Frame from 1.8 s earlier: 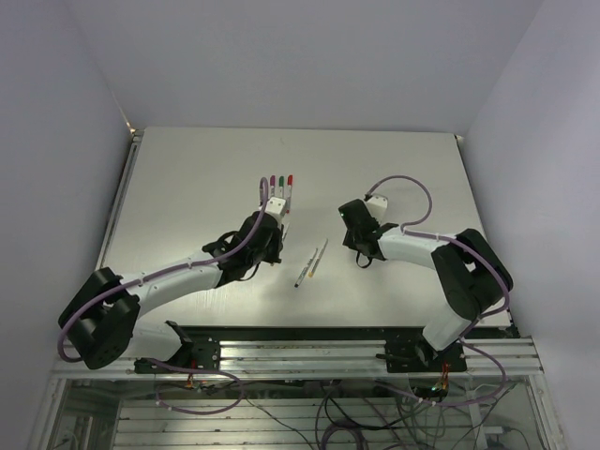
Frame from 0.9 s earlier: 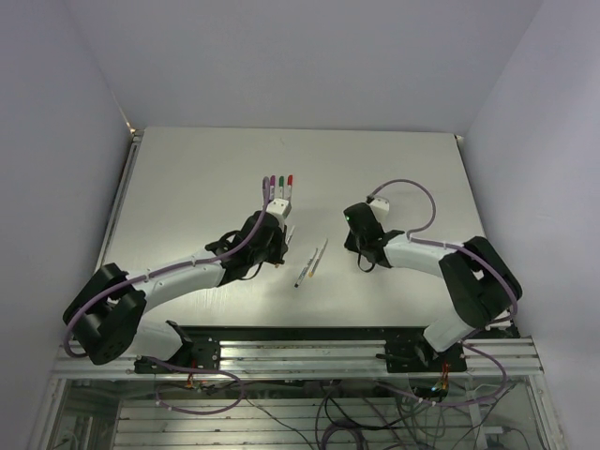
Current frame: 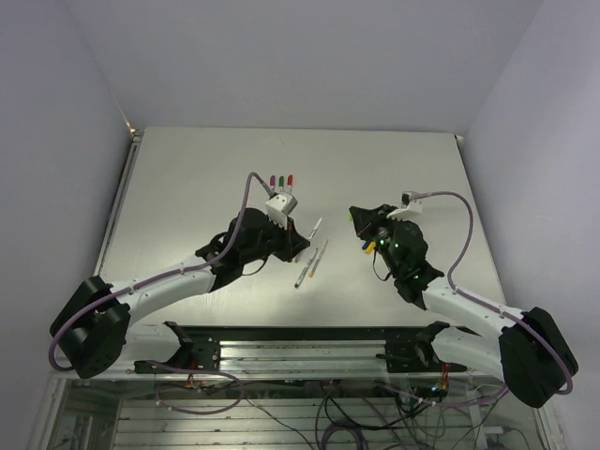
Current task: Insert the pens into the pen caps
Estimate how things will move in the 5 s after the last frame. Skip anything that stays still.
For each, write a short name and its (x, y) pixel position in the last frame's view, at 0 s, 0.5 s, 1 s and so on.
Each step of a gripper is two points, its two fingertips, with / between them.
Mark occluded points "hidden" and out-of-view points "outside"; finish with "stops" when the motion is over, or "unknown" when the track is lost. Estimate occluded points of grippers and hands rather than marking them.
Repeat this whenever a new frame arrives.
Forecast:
white pen with light green end: (309, 240) (320, 236) (323, 234) (323, 233) (323, 233) (318, 233) (313, 233) (309, 233) (305, 221) (305, 204) hidden
light green pen cap: (351, 217) (348, 201) (342, 200) (341, 201) (336, 204) (326, 210) (317, 212) (311, 210) (307, 197) (308, 181) hidden
robot's left gripper: (308, 242)/(308, 242) (319, 238)/(319, 238) (321, 236)/(321, 236) (322, 235)/(322, 235) (322, 234)/(322, 234) (320, 233)/(320, 233) (314, 232)/(314, 232) (308, 232)/(308, 232) (304, 215)/(304, 215) (306, 202)/(306, 202) (307, 197)/(307, 197)
robot's right gripper: (354, 208)/(355, 208) (351, 193)/(352, 193) (346, 193)/(346, 193) (345, 195)/(346, 195) (340, 198)/(341, 198) (330, 204)/(331, 204) (319, 205)/(320, 205) (310, 208)/(311, 208) (314, 204)/(325, 204) (348, 206)/(362, 207) (360, 215)/(376, 218)

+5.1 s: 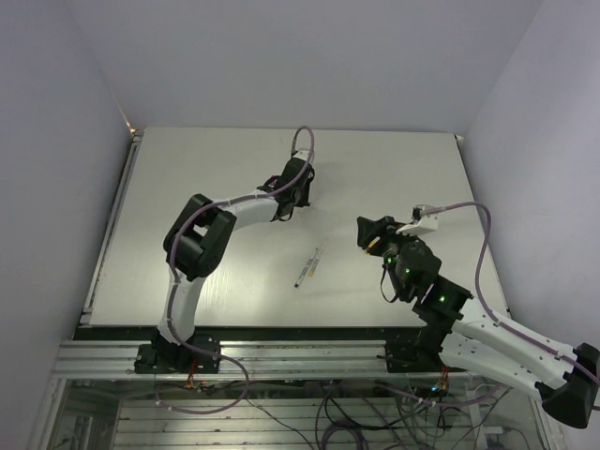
robot's left gripper: (303, 196)/(303, 196) (300, 195)/(300, 195) (299, 197)/(301, 197) (299, 187)/(305, 188) (297, 188)/(304, 189) (295, 231)/(302, 235) (291, 260)/(302, 267) (293, 267)/(303, 274) (295, 269)/(304, 276) (301, 269)/(305, 271) (301, 266)/(305, 269)
robot's right gripper: (361, 217)/(376, 220) (357, 219)/(373, 223) (356, 222)/(371, 225) (356, 220)/(373, 224) (370, 213)/(395, 224) (385, 217)/(405, 228) (376, 220)/(395, 229) (369, 220)/(385, 226) (367, 223)/(380, 228) stops

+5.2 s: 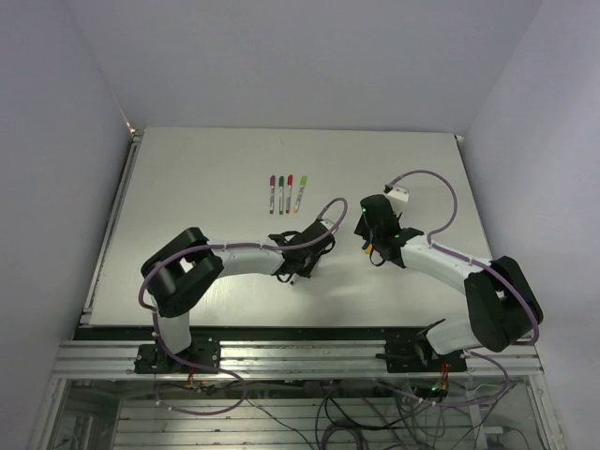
white pen with blue end: (303, 266) (304, 263) (302, 264) (301, 264) (300, 264) (300, 264) (300, 265) (297, 266) (301, 254) (317, 241) (329, 237)
blue pen cap: (367, 244) hidden hidden hidden hidden hidden hidden hidden hidden (357, 217) (356, 204)
robot's left gripper: (302, 265)/(305, 267) (305, 264)/(305, 264) (305, 264)/(305, 264) (303, 265)/(303, 265) (303, 265)/(303, 265) (303, 266)/(303, 266) (303, 267)/(303, 267) (300, 269)/(300, 269) (303, 255)/(303, 255) (319, 242)/(319, 242) (331, 238)/(331, 238)
robot's right gripper: (362, 224)/(376, 228) (359, 233)/(373, 238) (357, 232)/(369, 236) (357, 235)/(370, 239) (359, 239)/(371, 243) (361, 238)/(369, 241) (365, 240)/(367, 240) (360, 245)/(362, 245) (354, 225)/(356, 226) (362, 210)/(363, 211) (360, 196)/(361, 196)

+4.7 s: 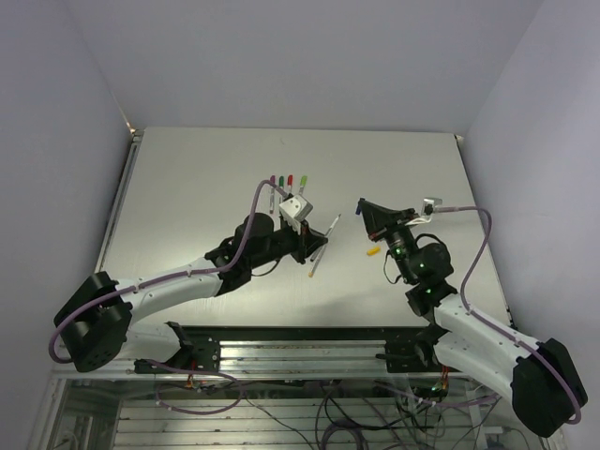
white pen with blue end: (325, 238) (333, 236) (334, 234) (335, 233) (334, 233) (334, 234) (332, 234) (327, 234) (321, 231) (321, 222) (320, 207)
blue pen cap: (359, 207) (354, 202) (351, 202) (349, 204) (346, 206) (342, 209) (338, 211) (332, 210) (326, 208) (325, 200) hidden
robot's left gripper: (326, 239)/(326, 239) (333, 238)/(333, 238) (334, 238)/(334, 238) (334, 237)/(334, 237) (335, 236)/(335, 236) (335, 233)/(335, 233) (335, 232)/(335, 232) (329, 228)/(329, 228) (322, 225)/(322, 225) (324, 214)/(324, 214) (318, 208)/(318, 208)
robot's right gripper: (362, 201)/(363, 201) (357, 195)/(359, 195) (354, 196)/(355, 195) (352, 197)/(353, 196) (349, 198)/(351, 198) (348, 203)/(349, 202) (340, 207)/(341, 206) (330, 205)/(331, 205) (327, 205)/(328, 204) (325, 198)/(336, 196) (364, 193)/(378, 195)

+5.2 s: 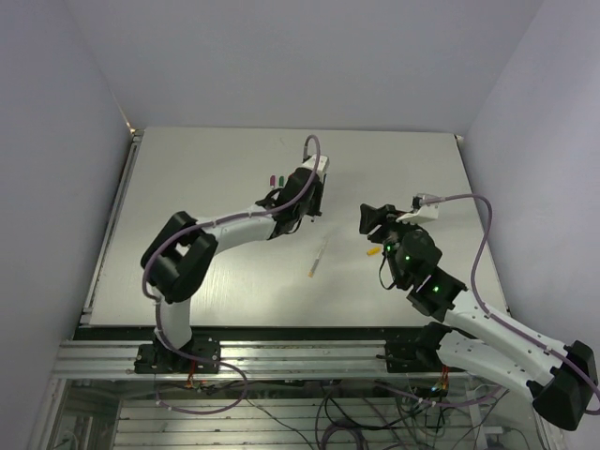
robot's left gripper: (319, 199)/(319, 199) (311, 200)/(311, 200) (311, 199)/(311, 199) (313, 195)/(314, 195) (309, 190)/(316, 192) (303, 187)/(311, 190) (310, 234)/(319, 240) (307, 249)/(321, 258) (311, 252)/(322, 260) (315, 254)/(322, 259) (318, 258)/(318, 258)
robot's right gripper: (364, 204)/(379, 207) (365, 212)/(379, 216) (362, 217)/(376, 221) (360, 221)/(375, 225) (358, 223)/(373, 227) (361, 224)/(381, 231) (373, 226)/(394, 239) (377, 233)/(396, 245) stops

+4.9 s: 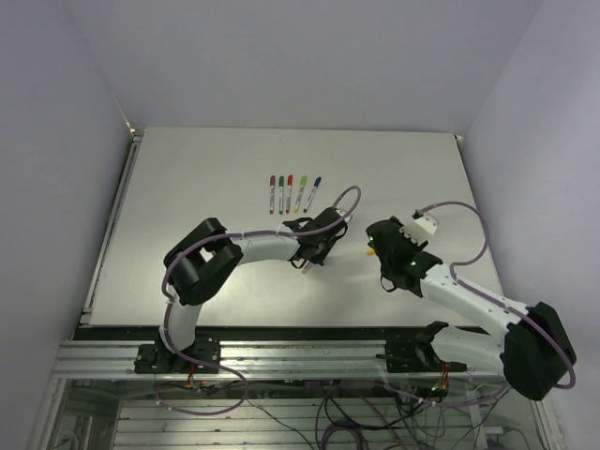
white pen with yellow end: (315, 256) (301, 263) (289, 263) (291, 263) (294, 262) (310, 257) (326, 252) (332, 250) (334, 249) stops
yellow pen cap: (373, 250) hidden hidden hidden hidden (362, 230) (361, 216) (357, 214) (354, 215) stops
robot's left gripper: (318, 258)/(318, 258) (305, 263)/(305, 263) (292, 261)/(292, 261) (293, 260)/(293, 260) (298, 260)/(298, 260) (312, 255)/(312, 255) (328, 252)/(328, 252) (335, 250)/(335, 250) stops
robot's right gripper: (381, 235)/(397, 248) (368, 242)/(383, 251) (364, 244)/(379, 253) (369, 246)/(376, 250) (369, 247)/(370, 248) (364, 226)/(365, 227) (363, 215)/(364, 215) (359, 212)/(360, 212) (357, 214)/(358, 213) (354, 215)/(355, 215) (351, 216)/(352, 216)

